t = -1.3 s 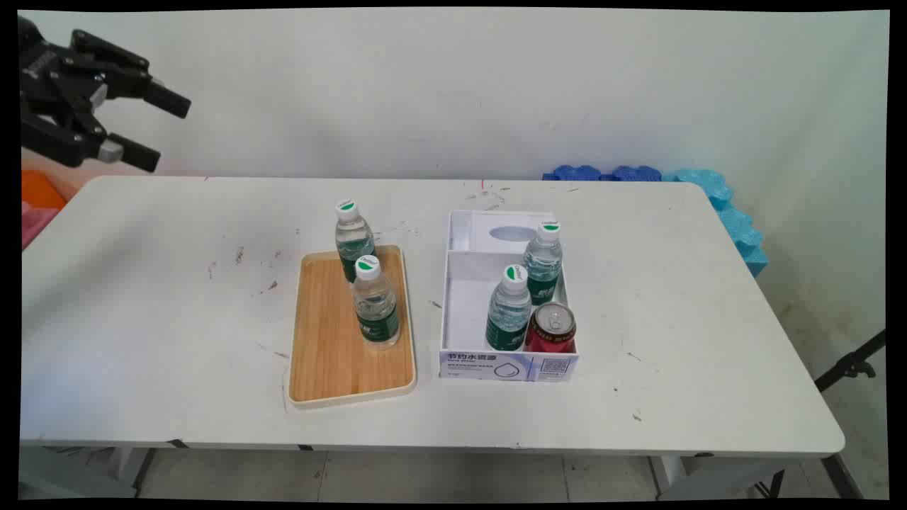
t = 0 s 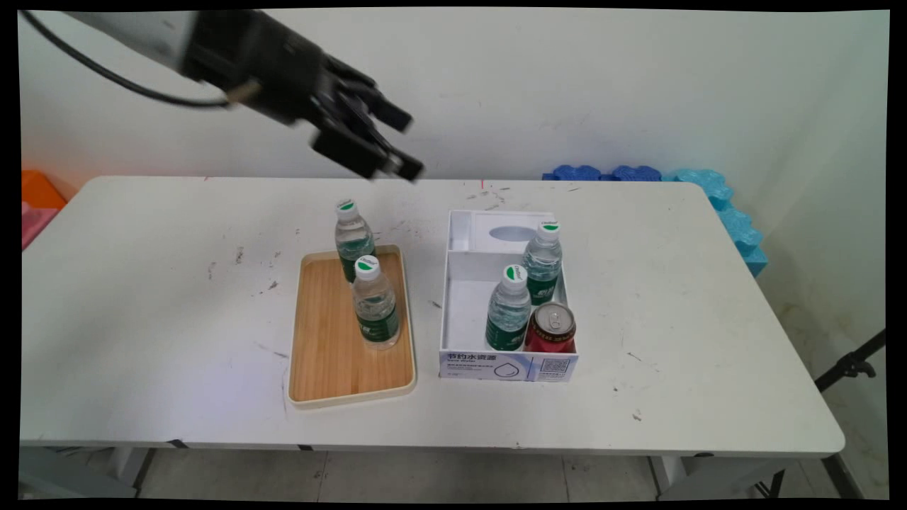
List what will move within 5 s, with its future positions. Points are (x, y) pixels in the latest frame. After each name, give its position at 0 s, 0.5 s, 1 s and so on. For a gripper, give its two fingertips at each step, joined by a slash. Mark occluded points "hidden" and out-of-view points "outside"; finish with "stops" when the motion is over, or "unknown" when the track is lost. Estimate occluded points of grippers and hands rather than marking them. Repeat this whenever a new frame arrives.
clear water bottle with green label: (509, 312) (509, 312) (509, 312) (509, 312) (509, 312) (509, 312) (507, 306) (498, 290) (464, 255) (385, 241) (292, 261)
black two-finger gripper: (419, 173)/(408, 123) (464, 254)/(451, 202) (482, 295)/(473, 243) (496, 315)/(488, 264) (509, 327)/(500, 276) (519, 333)/(510, 283) (520, 323)/(512, 280) (511, 302)/(504, 263) (474, 264)/(466, 220) (389, 252)/(386, 203) (289, 275)/(294, 221)

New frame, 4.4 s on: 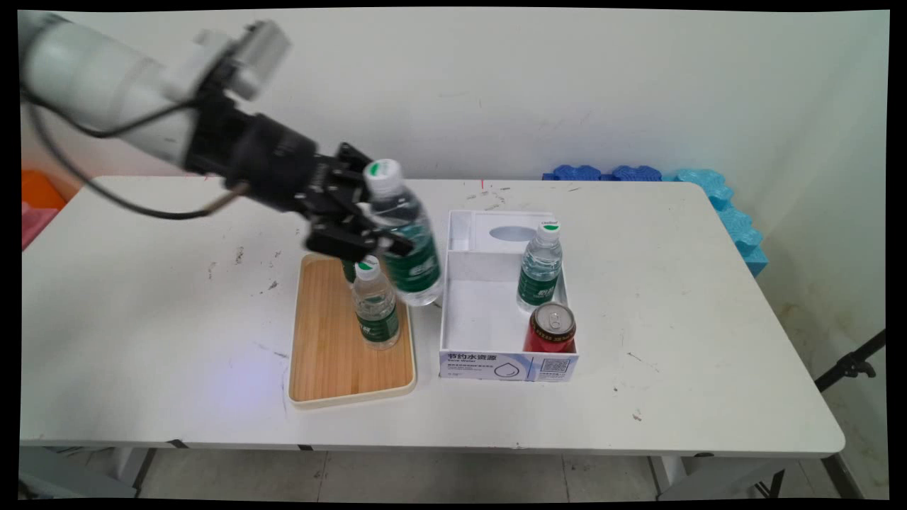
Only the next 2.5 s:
clear water bottle with green label: (405, 237) (302, 256) (273, 280) (278, 293) (295, 303) (311, 312)
black two-finger gripper: (411, 248)/(407, 200) (300, 270)/(303, 216) (268, 296)/(283, 250) (274, 309)/(289, 265) (293, 316)/(303, 273) (312, 324)/(317, 281)

